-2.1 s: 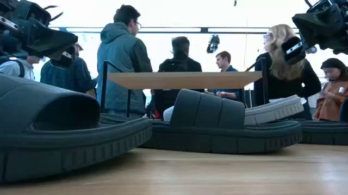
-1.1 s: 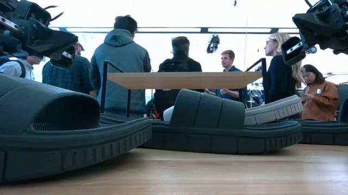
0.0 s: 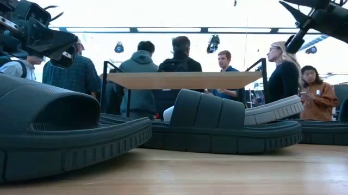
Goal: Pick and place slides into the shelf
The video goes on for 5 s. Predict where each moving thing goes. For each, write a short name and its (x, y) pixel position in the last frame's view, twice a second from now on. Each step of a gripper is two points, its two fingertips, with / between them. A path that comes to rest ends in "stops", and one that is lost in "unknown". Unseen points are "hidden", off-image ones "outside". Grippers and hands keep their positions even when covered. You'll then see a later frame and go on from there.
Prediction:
black slide sandal: (333, 127) (333, 127) (333, 127) (333, 127) (333, 127) (332, 126) (328, 102) (326, 59) (299, 34) (258, 20) (245, 36)
white slide sandal: (233, 113) (233, 113) (233, 113) (233, 113) (233, 114) (233, 115) (223, 100) (226, 93) (242, 105) stops
robot's right gripper: (277, 1)/(277, 1) (255, 26)/(255, 30) (316, 20)/(331, 25) outside outside outside (340, 84)/(341, 83) outside (298, 47)/(298, 47) outside (216, 39)/(216, 39)

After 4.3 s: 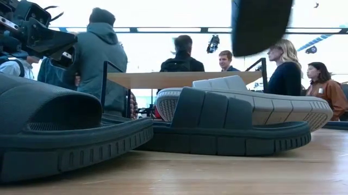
black slide sandal: (262, 15) (249, 31) (236, 46) (244, 42) (259, 46) (262, 77) (264, 95) (266, 97) hidden hidden hidden
robot's right gripper: outside (219, 32)/(219, 32) (224, 49)/(224, 48) (228, 29)/(228, 29) (238, 63)/(238, 63) (245, 91)/(245, 91) (238, 94)/(238, 94) (243, 97)/(240, 92) (266, 72)/(266, 75) (273, 80)/(274, 81) (283, 107)/(283, 107)

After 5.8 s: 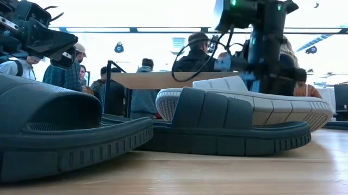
white slide sandal: (244, 106) (243, 105) (241, 105) (242, 106) (243, 109) (245, 111) (245, 111) (245, 111) (239, 113) (237, 119) (232, 119)
robot's right gripper: (256, 111)/(256, 111) (260, 127)/(260, 127) (249, 120)/(249, 120) (259, 66)/(260, 66) (239, 90)/(239, 90) (223, 110)/(223, 110) (229, 92)/(229, 92) (244, 73)/(261, 82) (214, 97)/(233, 110) (217, 100)/(218, 101) (211, 100)/(231, 113)

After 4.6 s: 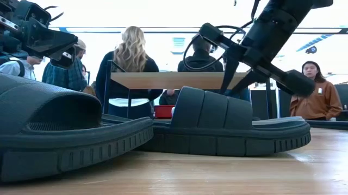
white slide sandal: (237, 119) (231, 119) (227, 119) (227, 118) (240, 108) (258, 66) (242, 17) (225, 16) (226, 37) (227, 52) (230, 56)
black slide sandal: (220, 127) (220, 127) (220, 127) (220, 127) (222, 128) (234, 126) (248, 128) (249, 136) stops
robot's right gripper: (219, 104)/(221, 105) (205, 94)/(226, 109) (195, 90)/(216, 107) (172, 96)/(190, 113) (190, 106)/(191, 107) (213, 58)/(213, 58) outside (194, 11)/(194, 11) (202, 29)/(202, 29) (206, 49)/(206, 49) (215, 55)/(215, 56)

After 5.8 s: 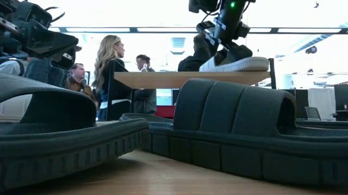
white slide sandal: (234, 63) (235, 63) (235, 63) (235, 63) (235, 63) (241, 63) stops
robot's left gripper: (75, 46)/(74, 46) (75, 46)/(74, 46) (75, 46)/(74, 45) (75, 46)/(74, 45) (75, 46)/(74, 46) (75, 46)/(74, 45) (75, 46)/(74, 45) (75, 46)/(74, 45) (75, 46)/(74, 45) (78, 25)/(77, 24) outside
robot's right gripper: (212, 60)/(216, 64) (216, 57)/(224, 62) (203, 33)/(212, 38) (191, 55)/(191, 55) (196, 65)/(196, 65) (208, 78)/(208, 78) (211, 75)/(211, 75) (201, 62)/(201, 62) (171, 2)/(175, 9) outside outside

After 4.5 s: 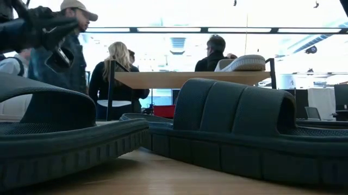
robot's left gripper: (78, 25)/(77, 24) outside outside outside (48, 7)/outside outside/(6, 36) outside (2, 78)/(12, 72) outside/(8, 76) outside (15, 99)/(23, 91)

